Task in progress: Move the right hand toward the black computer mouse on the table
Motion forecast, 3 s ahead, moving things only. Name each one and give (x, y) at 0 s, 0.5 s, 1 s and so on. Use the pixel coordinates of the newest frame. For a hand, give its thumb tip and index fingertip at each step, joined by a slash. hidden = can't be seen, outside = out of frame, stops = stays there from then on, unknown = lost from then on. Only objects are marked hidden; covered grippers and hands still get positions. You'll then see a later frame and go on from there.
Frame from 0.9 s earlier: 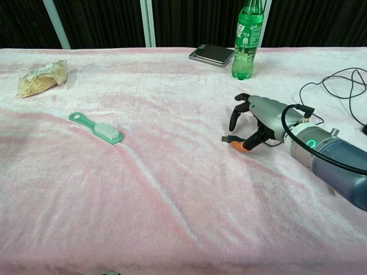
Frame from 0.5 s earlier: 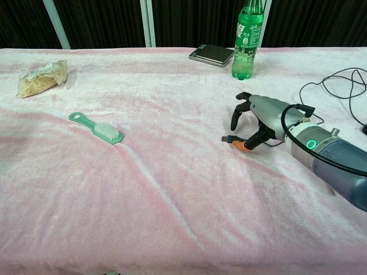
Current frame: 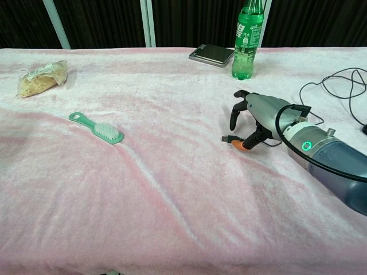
black USB cable plug: (232, 139) (232, 139) (231, 137) (231, 128) (247, 81) (304, 5) (310, 28)
right robot hand: (232, 142)/(232, 129) (232, 144)/(233, 132) (232, 142)/(233, 133) (231, 132)/(232, 124) (248, 87)/(249, 76) (306, 16)/(309, 0) (311, 42)/(313, 17)

